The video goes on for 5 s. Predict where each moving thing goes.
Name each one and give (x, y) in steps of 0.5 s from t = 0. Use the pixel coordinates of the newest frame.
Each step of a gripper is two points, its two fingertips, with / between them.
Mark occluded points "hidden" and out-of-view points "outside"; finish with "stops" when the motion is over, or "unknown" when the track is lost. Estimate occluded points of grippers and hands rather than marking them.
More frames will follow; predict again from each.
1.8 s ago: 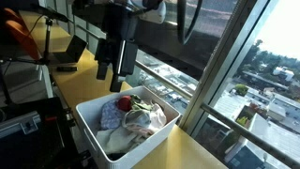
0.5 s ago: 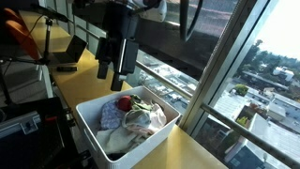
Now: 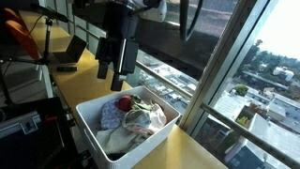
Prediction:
red plush radish with green leaves: (131, 103) (131, 103) (131, 103) (131, 103) (131, 103) (131, 103) (131, 104) (131, 105) (132, 105) (135, 86) (119, 63)
gripper: (116, 90)/(102, 80) (116, 90)/(102, 80) (120, 88)/(105, 78) (142, 73)/(125, 68) (152, 77)/(137, 70) (138, 93)/(127, 84) (127, 110)/(117, 100) (127, 110)/(119, 102) (128, 108)/(126, 106) (131, 89)/(130, 88) (114, 55)/(113, 54)

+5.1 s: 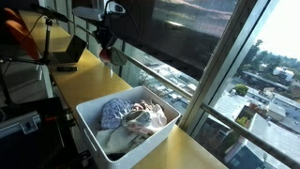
red plush radish with green leaves: (112, 57) (103, 66) (104, 92) (105, 97) stops
light grey towel: (124, 134) (124, 134) (124, 134) (124, 134) (124, 134) (124, 134) (123, 135) (124, 136) (127, 131) (128, 114) (124, 84)
pale pink cloth: (149, 120) (149, 120) (149, 120) (149, 120) (149, 120) (149, 121) (149, 124) (149, 126) (152, 118) (152, 93) hidden
lavender patterned cloth: (115, 114) (115, 114) (115, 114) (115, 114) (115, 114) (115, 114) (115, 115) (116, 115) (119, 114) (131, 107) (129, 78)
gripper: (107, 54)/(106, 53) (101, 62)/(99, 62) (108, 62)/(101, 60) (127, 66)/(114, 63) (147, 86)/(133, 81) (157, 114)/(143, 105) (148, 134)/(136, 124) (144, 138)/(137, 132) (146, 123)/(146, 123) (147, 95)/(147, 95) (139, 54)/(139, 54)

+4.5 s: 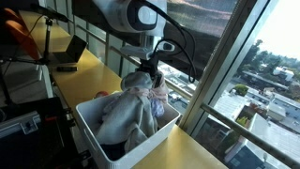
light grey towel: (128, 113) (123, 82) (118, 51) (114, 37) (110, 57) (106, 74) (100, 82) (95, 82) (96, 82) (96, 87) (96, 91)
pale pink cloth: (152, 92) hidden hidden hidden (126, 37) (121, 56) (112, 71) (106, 72) (107, 71) (110, 78) (112, 84)
lavender patterned cloth: (132, 107) (129, 75) (126, 44) (124, 31) (125, 53) (122, 75) (115, 85) (110, 85) (111, 85) (111, 88) hidden
gripper: (147, 92)/(147, 92) (138, 51)/(138, 51) (133, 2)/(133, 2) outside (125, 28)/(125, 28) (118, 58)/(118, 58) (110, 71)/(110, 71) (102, 72)/(102, 72) (104, 71)/(104, 71) (110, 70)/(104, 69) (121, 66)/(108, 64)

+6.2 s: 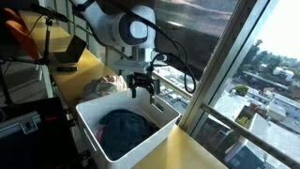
dark teal cloth: (126, 133) (126, 133) (127, 135) (127, 137) (126, 138) (125, 136) (127, 114) (135, 73) (131, 52) (115, 53) (103, 65)
gripper: (152, 102)/(135, 98) (135, 122)/(120, 115) (120, 147)/(105, 137) (119, 156)/(108, 148) (101, 157)/(99, 155) (113, 138)/(112, 138) (133, 87)/(132, 87) (154, 20)/(153, 20) outside outside (100, 30)/(100, 30)

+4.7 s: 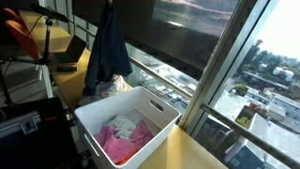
dark teal cloth: (107, 54) (99, 72) (96, 77) (96, 78) (94, 81) (78, 85) stops
gripper: (111, 10)/(111, 10) (91, 41)/(91, 41) (85, 52)/(85, 52) (97, 51)/(97, 51) (111, 54)/(105, 53) (122, 57)/(109, 55) (138, 74)/(123, 69) (138, 107)/(122, 97) (132, 123)/(117, 113) (127, 135)/(112, 127) (126, 134)/(112, 127)

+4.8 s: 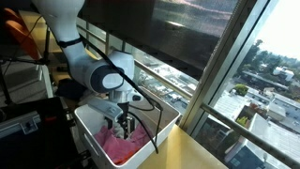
bright pink cloth with orange trim: (123, 142) (123, 142) (126, 144) (126, 143) (126, 141) (129, 132) (130, 111) (121, 84) (113, 73) (108, 72) (108, 77)
small white cloth: (121, 129) (121, 130) (125, 132) (126, 130) (128, 128) (134, 116) (134, 92) (123, 62) (114, 51) (109, 52) (109, 59)
gripper: (126, 137)/(111, 129) (128, 137)/(114, 130) (133, 145)/(120, 138) (129, 139)/(124, 136) (130, 137)/(127, 136) (138, 124)/(136, 123) (147, 95)/(144, 94) (131, 65)/(128, 65) (119, 53)/(117, 53) (114, 57)/(112, 57) (117, 67)/(114, 67)

